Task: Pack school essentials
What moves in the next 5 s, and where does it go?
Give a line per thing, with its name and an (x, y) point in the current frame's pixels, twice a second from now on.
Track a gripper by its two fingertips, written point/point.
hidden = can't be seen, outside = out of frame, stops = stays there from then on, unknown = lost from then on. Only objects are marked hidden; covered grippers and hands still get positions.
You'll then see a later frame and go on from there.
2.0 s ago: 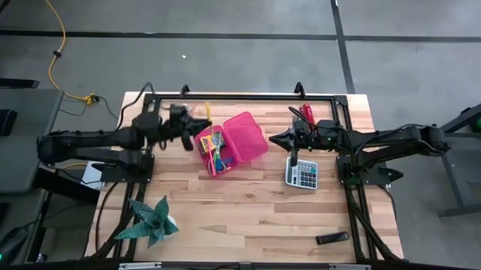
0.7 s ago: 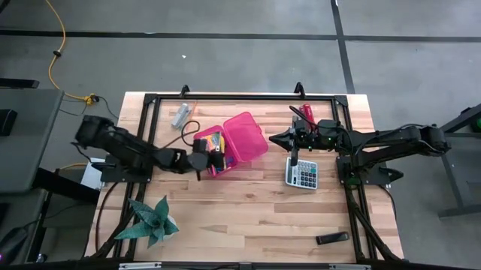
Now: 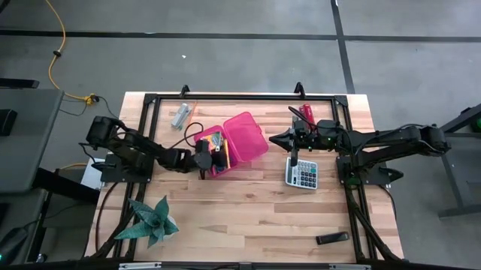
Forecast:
orange pencil: (191, 116) (191, 116) (191, 116) (191, 116) (191, 116) (191, 116) (191, 116) (197, 109) (204, 100) (212, 92) (206, 107)
robot's left gripper: (223, 156)/(226, 156) (222, 145)/(226, 146) (204, 119)/(203, 126) (204, 125)/(204, 133) (204, 124)/(205, 133) (198, 113)/(204, 117) (185, 125)/(191, 127) (187, 129)/(190, 130) (190, 130)/(190, 130) (206, 111)/(206, 111) (215, 137)/(215, 137)

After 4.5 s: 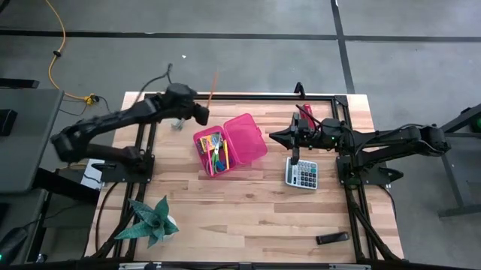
orange pencil: (212, 92) (206, 107) (201, 122) (195, 137) (199, 143) (202, 148) (204, 152) (204, 154) stops
robot's left gripper: (206, 111)/(206, 111) (215, 137)/(215, 137) (213, 142)/(213, 142) (199, 154)/(199, 154) (201, 160)/(201, 160) (206, 165)/(206, 165) (205, 165)/(205, 165) (206, 143)/(206, 143) (205, 129)/(205, 130) (208, 127)/(208, 127) (207, 120)/(207, 121)

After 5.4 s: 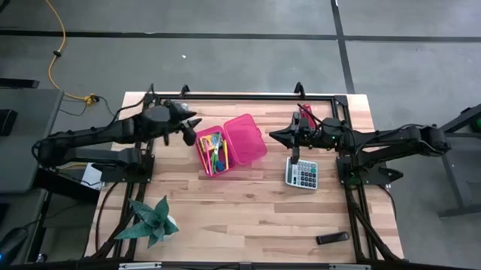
robot's left gripper: (198, 114)/(202, 119) (185, 122)/(191, 125) (184, 121)/(191, 123) (175, 122)/(182, 124) (179, 126)/(185, 127) (181, 129)/(185, 129) (186, 128)/(186, 128) (209, 121)/(209, 121) (211, 144)/(211, 145) (212, 144)/(212, 144) (221, 153)/(221, 154)

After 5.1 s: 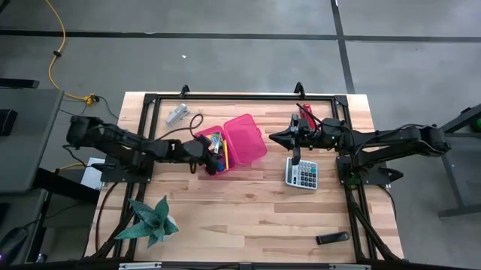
yellow marker: (226, 154) (226, 154) (226, 154) (226, 154) (226, 155) (223, 155) (219, 157) stops
robot's left gripper: (221, 156)/(221, 157) (226, 157)/(227, 158) (219, 150)/(221, 153) (208, 133)/(208, 134) (191, 122)/(191, 122) (196, 126)/(196, 126) (196, 125)/(196, 125) (196, 125)/(196, 125) (194, 126)/(194, 126) (195, 127)/(195, 127) (194, 139)/(194, 139)
robot's right gripper: (269, 137)/(269, 137) (269, 137)/(269, 137) (269, 137)/(269, 137) (265, 134)/(265, 134) (267, 142)/(267, 142) (262, 148)/(262, 148) (260, 161)/(260, 161) (256, 167)/(256, 167) (260, 152)/(260, 152) (276, 136)/(276, 136) (276, 137)/(276, 137)

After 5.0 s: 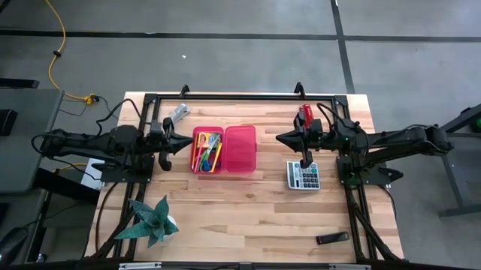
robot's left gripper: (194, 139)/(194, 139) (186, 145)/(186, 145) (190, 152)/(190, 152) stops
robot's right gripper: (276, 137)/(276, 137) (275, 138)/(275, 138) (275, 140)/(275, 140) (293, 146)/(293, 146) (303, 154)/(303, 154) stops

